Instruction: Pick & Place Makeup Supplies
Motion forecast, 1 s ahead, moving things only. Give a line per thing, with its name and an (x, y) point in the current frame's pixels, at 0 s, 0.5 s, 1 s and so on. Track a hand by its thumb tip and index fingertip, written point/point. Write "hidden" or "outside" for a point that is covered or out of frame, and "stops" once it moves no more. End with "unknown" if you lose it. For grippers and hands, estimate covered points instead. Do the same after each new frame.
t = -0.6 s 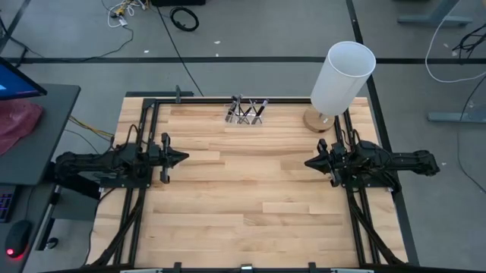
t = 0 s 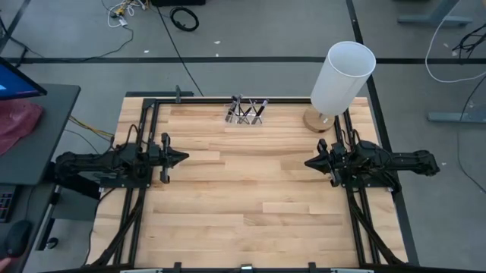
human hand: (2, 271)/(11, 259) (6, 250)/(4, 220) (14, 254)/(9, 221)

